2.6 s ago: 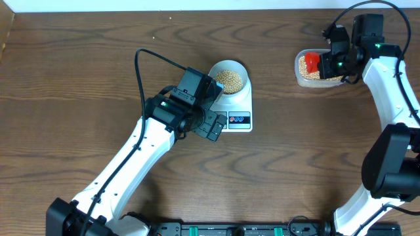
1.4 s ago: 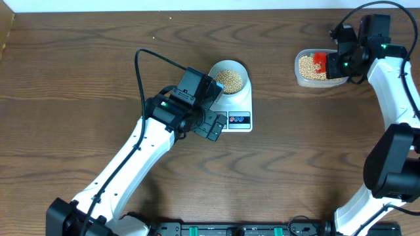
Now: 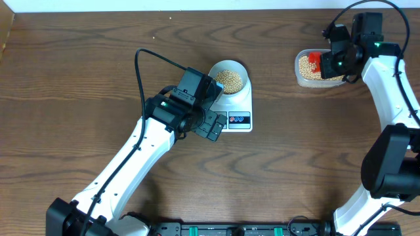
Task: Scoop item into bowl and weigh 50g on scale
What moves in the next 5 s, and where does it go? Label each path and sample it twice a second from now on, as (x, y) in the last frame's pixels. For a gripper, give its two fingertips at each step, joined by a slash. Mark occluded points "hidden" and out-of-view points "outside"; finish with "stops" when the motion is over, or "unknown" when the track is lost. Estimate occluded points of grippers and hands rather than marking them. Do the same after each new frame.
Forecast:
red measuring scoop: (319, 62) (322, 63) (320, 60) (305, 51) (273, 45) (245, 55) (237, 63) (235, 63) (238, 58) (259, 39) (302, 26)
robot's right gripper: (323, 66)/(323, 66) (326, 66)/(326, 66) (324, 62)/(324, 62) (312, 54)/(312, 54) (277, 49)/(277, 49) (252, 61)/(252, 61) (247, 66)/(247, 66) (246, 66)/(246, 66) (246, 63)/(246, 63) (269, 43)/(269, 43) (307, 35)/(307, 35)

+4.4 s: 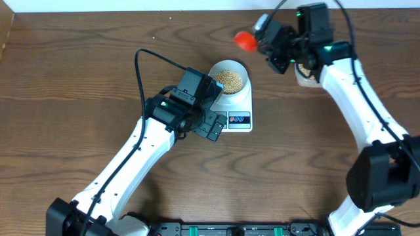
red measuring scoop: (250, 43) (295, 23) (328, 41) (338, 63) (336, 70) (331, 73) (326, 75) stops
robot's right gripper: (262, 48)/(262, 48) (303, 32)/(303, 32) (330, 49)/(330, 49) (342, 61)/(342, 61) (337, 71)/(338, 72) (321, 62)/(341, 87) (322, 59)/(348, 79) (349, 61)/(384, 79) (382, 86)/outside (356, 111)/(393, 126) (342, 124)/(373, 136)

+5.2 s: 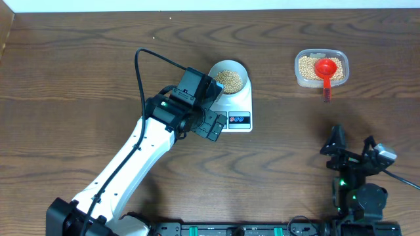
robot's left gripper: (192, 109)/(220, 126) (192, 109)/(220, 126) (192, 109)/(220, 126) (192, 109)/(220, 126) (192, 109)/(220, 126) (183, 116)/(212, 134) (153, 113)/(186, 123) (132, 122)/(166, 127) (127, 128)/(161, 131) (124, 131)/(158, 134) (124, 132)/(158, 134)

